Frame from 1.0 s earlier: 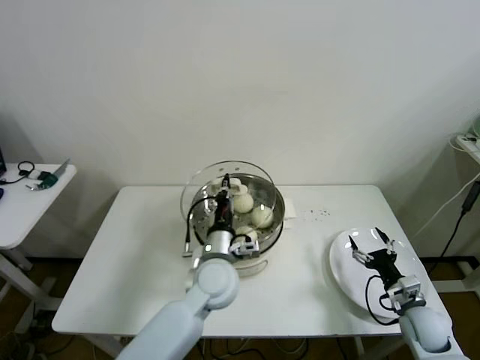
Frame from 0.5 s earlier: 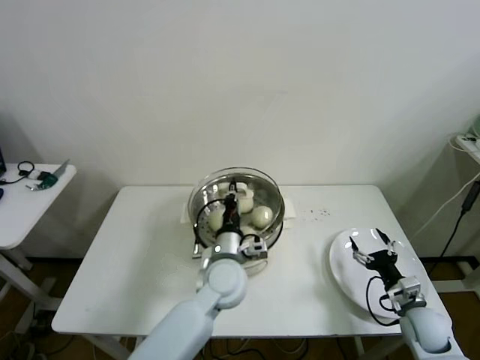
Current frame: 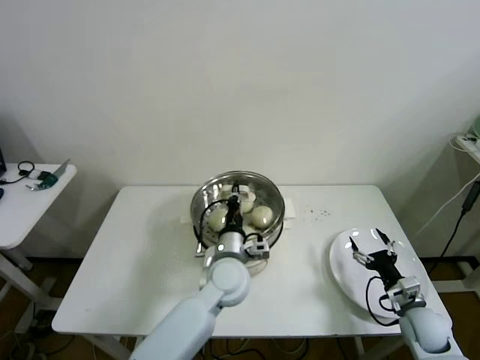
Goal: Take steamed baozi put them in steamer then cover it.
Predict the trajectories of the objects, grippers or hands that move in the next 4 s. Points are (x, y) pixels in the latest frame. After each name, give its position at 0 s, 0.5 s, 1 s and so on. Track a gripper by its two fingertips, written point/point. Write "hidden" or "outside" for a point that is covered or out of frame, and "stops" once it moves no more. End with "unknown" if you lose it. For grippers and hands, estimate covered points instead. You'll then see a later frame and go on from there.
robot's left gripper: (233, 184)/(233, 186) (238, 186)/(239, 188) (236, 186)/(237, 188) (236, 187)/(236, 188) (237, 188)/(237, 190) (238, 185)/(239, 191) (233, 179)/(236, 198) (220, 180)/(228, 202) (148, 194)/(171, 212)

